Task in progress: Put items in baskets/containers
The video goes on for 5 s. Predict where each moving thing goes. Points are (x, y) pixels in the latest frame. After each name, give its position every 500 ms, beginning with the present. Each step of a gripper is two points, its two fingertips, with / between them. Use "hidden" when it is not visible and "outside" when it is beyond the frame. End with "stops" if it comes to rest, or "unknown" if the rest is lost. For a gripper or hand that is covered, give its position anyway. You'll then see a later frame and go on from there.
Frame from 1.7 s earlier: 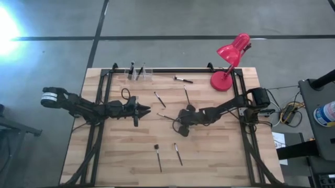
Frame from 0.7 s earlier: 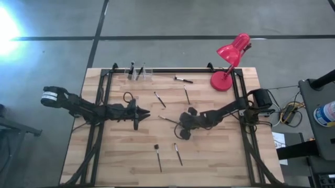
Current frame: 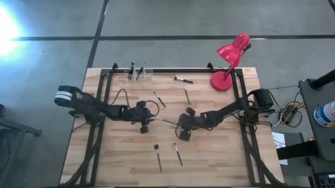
thin black makeup brush: (166, 121) (166, 122) (166, 123) (166, 121) (166, 120) (166, 118) (167, 115) (163, 111) (161, 112) (161, 108) (151, 82)
robot's left gripper: (154, 116)/(155, 120) (157, 119)/(157, 123) (156, 121)/(156, 122) (156, 119)/(156, 119) (159, 119)/(159, 119) (158, 117)/(158, 118) (154, 113)/(154, 117) (152, 110)/(151, 113) (159, 109)/(158, 112) (158, 103)/(158, 104) (151, 78)/(151, 79)
robot's right gripper: (177, 124)/(177, 124) (177, 125)/(177, 125) (176, 126)/(176, 126) (172, 126)/(172, 123) (174, 124)/(174, 120) (174, 121)/(174, 121) (170, 119)/(170, 119) (163, 114)/(163, 114) (161, 115)/(161, 115) (161, 114)/(161, 114) (166, 114)/(167, 111)

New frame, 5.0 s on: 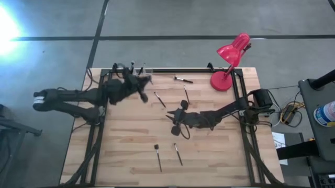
thin black makeup brush: (151, 80) hidden hidden hidden (140, 72) stops
robot's left gripper: (150, 76)/(150, 76) (136, 55)/(136, 55) (140, 61)/(140, 61) (138, 64)/(138, 64) (136, 64)/(139, 66) (140, 70)/(140, 71) (146, 94)/(146, 94) (145, 101)/(145, 101) stops
robot's right gripper: (166, 114)/(167, 112) (167, 114)/(167, 114) (167, 114)/(167, 114) (167, 114)/(167, 114) (167, 114)/(167, 114) (170, 114)/(170, 114) (181, 105)/(181, 105) (185, 92)/(187, 90) (185, 88)/(188, 86) (184, 89)/(185, 89) (185, 89)/(185, 89)

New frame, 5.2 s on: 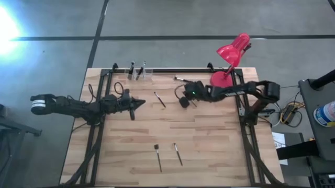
thin black makeup brush: (191, 100) (176, 106) (165, 112) (164, 113) (163, 112) (163, 111) (156, 99) (152, 90) hidden (140, 70) (140, 71)
robot's left gripper: (145, 101)/(145, 101) (149, 105)/(149, 106) (158, 110)/(157, 114) (162, 112)/(162, 115) (163, 112)/(163, 113) (163, 108)/(163, 108) (161, 103)/(161, 103) (147, 75)/(147, 75) (140, 59)/(140, 59) (140, 62)/(140, 62) (138, 63)/(139, 64)
robot's right gripper: (183, 93)/(183, 93) (172, 102)/(173, 102) (163, 109)/(163, 108) (161, 111)/(161, 111) (161, 111)/(161, 111) (164, 108)/(164, 107) (175, 115)/(175, 115) (181, 115)/(181, 115) stops

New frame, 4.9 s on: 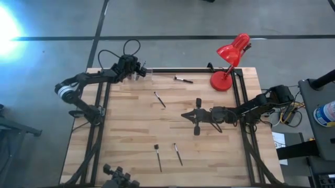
black and silver makeup brush: (160, 100) (160, 100) (160, 100) (160, 100) (160, 100) (161, 101) (163, 104) (164, 105) stops
robot's left gripper: (139, 64)/(140, 64) (137, 62)/(138, 63) (146, 88)/(146, 88) (148, 100)/(148, 100) (158, 92)/(158, 93) (156, 87)/(156, 87) (152, 97)/(152, 97) (153, 106)/(153, 106) stops
robot's right gripper: (181, 115)/(181, 115) (181, 115)/(181, 115) (181, 115)/(181, 115) (177, 109)/(178, 109) (177, 112)/(177, 112) stops

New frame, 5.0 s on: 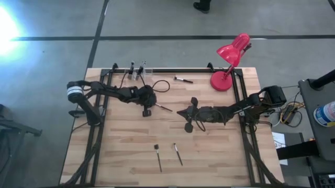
robot's left gripper: (153, 105)/(153, 105) (153, 108)/(153, 108) (151, 110)/(151, 110) (151, 112)/(152, 114) (151, 113)/(151, 115) (151, 109)/(151, 109) (155, 111)/(155, 111) (155, 112)/(155, 112) (155, 111)/(155, 111) (156, 109)/(156, 111) (150, 108)/(150, 110)
robot's right gripper: (177, 113)/(177, 113) (177, 113)/(177, 113) (177, 113)/(177, 113) (177, 113)/(177, 113) (177, 113)/(177, 113) (177, 114)/(177, 114) (174, 117)/(175, 113) (170, 115)/(171, 111) (172, 114)/(172, 114) (172, 114)/(172, 114) (169, 110)/(169, 109)

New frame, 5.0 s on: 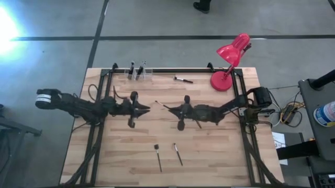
black and silver makeup brush: (163, 105) (159, 106) (159, 107) (159, 111) (162, 104) hidden hidden (148, 72) stops
robot's left gripper: (150, 108)/(150, 110) (151, 104)/(151, 106) (152, 105)/(152, 106) (156, 107)/(156, 109) (157, 102)/(157, 103) (153, 71)/(153, 71) (147, 57)/(148, 57) (149, 63)/(149, 63) (150, 64)/(151, 65) (149, 64)/(150, 65) (151, 95)/(151, 95)
robot's right gripper: (169, 110)/(169, 109) (164, 110)/(164, 110) (163, 110)/(163, 110) (161, 113)/(161, 112) (162, 110)/(163, 107) (168, 109)/(170, 106) (169, 108)/(169, 108) (169, 109)/(169, 109) (169, 109)/(169, 109) (170, 110)/(170, 110) (176, 117)/(176, 117)

